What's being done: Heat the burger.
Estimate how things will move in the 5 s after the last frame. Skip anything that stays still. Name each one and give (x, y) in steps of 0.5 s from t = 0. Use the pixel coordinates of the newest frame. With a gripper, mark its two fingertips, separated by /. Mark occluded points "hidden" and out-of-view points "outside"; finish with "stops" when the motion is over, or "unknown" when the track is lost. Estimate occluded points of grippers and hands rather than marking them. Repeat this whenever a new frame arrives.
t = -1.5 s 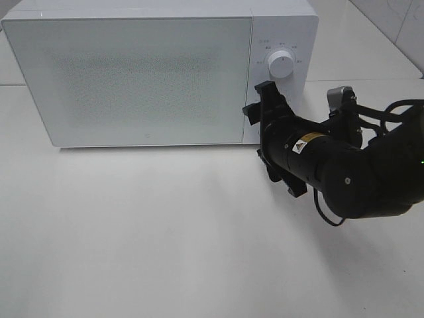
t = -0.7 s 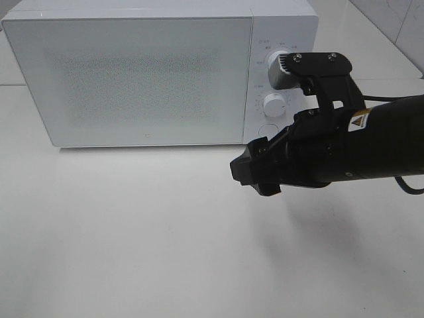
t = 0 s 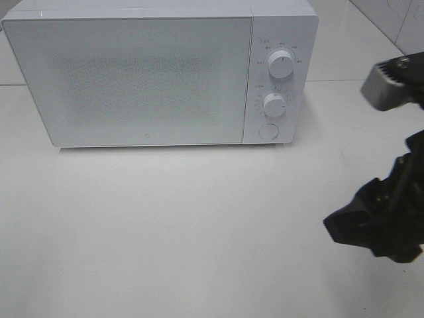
black robot gripper: (366, 187)/(347, 220) outside outside outside outside outside outside outside (414, 56)/(403, 97) (387, 100)/(376, 134) (360, 129)/(354, 158)

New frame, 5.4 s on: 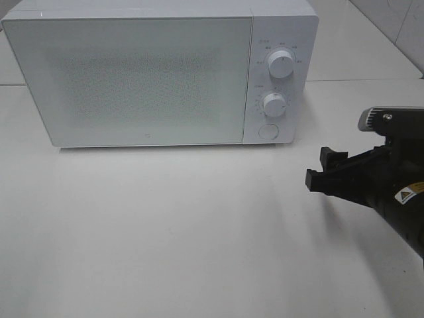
black robot gripper: (323, 150)/(314, 178) (309, 143)/(305, 168) (296, 135)/(296, 158) (288, 140)/(291, 157) (290, 156)/(292, 165) (286, 145)/(288, 151) (277, 131)/(278, 136) (268, 132)/(270, 135) stops

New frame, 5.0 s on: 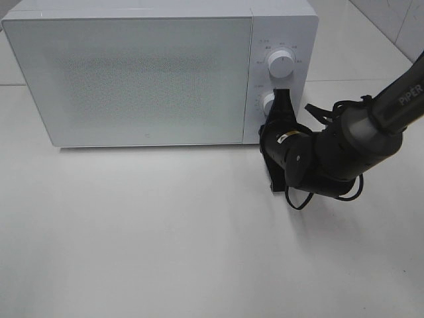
white microwave door: (135, 81) (133, 95) (105, 124) (69, 150) (58, 158) stops
black robot gripper: (266, 130)/(268, 133) (266, 129)/(267, 132) (266, 128)/(267, 132) (267, 127)/(268, 131) (265, 126)/(266, 129) (258, 128)/(260, 132) (253, 141)/(253, 146) (254, 162)/(252, 168) (262, 151)/(259, 155) (265, 143)/(263, 147) (240, 127)/(245, 145)

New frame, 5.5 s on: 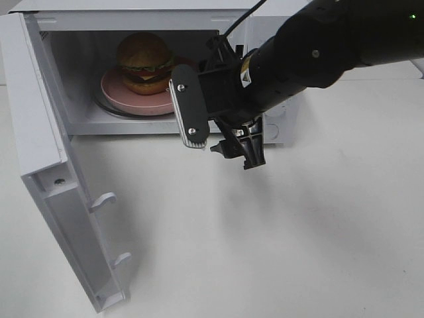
pink plate: (153, 86) (153, 86) (153, 86) (154, 86) (157, 87) (158, 87) (156, 91) (159, 94) (154, 97) (162, 106) (183, 115)
burger: (146, 64) (146, 64) (146, 64) (147, 64) (150, 63) (152, 64) (148, 68) (151, 71) (147, 70) (154, 77) (177, 84)
black robot gripper: (202, 113)/(212, 149) (181, 100)/(189, 135) (168, 95)/(172, 127) (160, 95)/(163, 119) (161, 100)/(163, 115) (161, 105)/(162, 112) (158, 109)/(159, 115) (167, 112)/(169, 119) (174, 116)/(175, 122) (189, 127)/(190, 134) (216, 138)/(217, 147)

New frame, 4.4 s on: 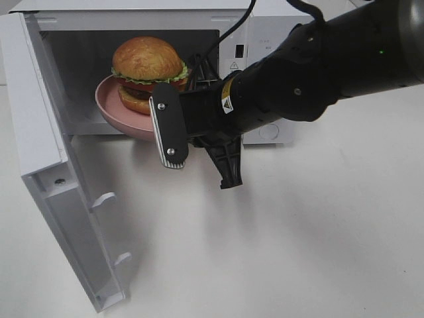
pink plate: (157, 105) (180, 113) (199, 126) (243, 150) (317, 159) (403, 147) (423, 142) (423, 151) hidden hidden hidden
burger: (149, 76) (172, 82) (194, 89) (231, 112) (300, 117) (390, 106) (423, 101) hidden hidden hidden hidden
black robot gripper: (184, 125)/(185, 132) (211, 135)/(213, 143) (235, 152)/(236, 162) (272, 189)/(278, 204) (343, 203)/(346, 219) (411, 189)/(412, 207) outside (423, 193)/(423, 207) (423, 211)/(423, 221) (423, 216)/(423, 225) (423, 226)/(423, 235)

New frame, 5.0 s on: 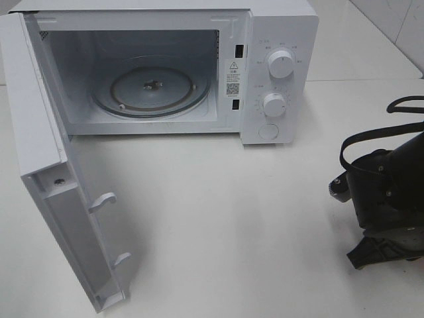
black robot gripper: (423, 226)/(423, 235) (423, 207)/(420, 244) (423, 199)/(410, 243) (417, 199)/(401, 244) outside outside outside outside outside outside outside

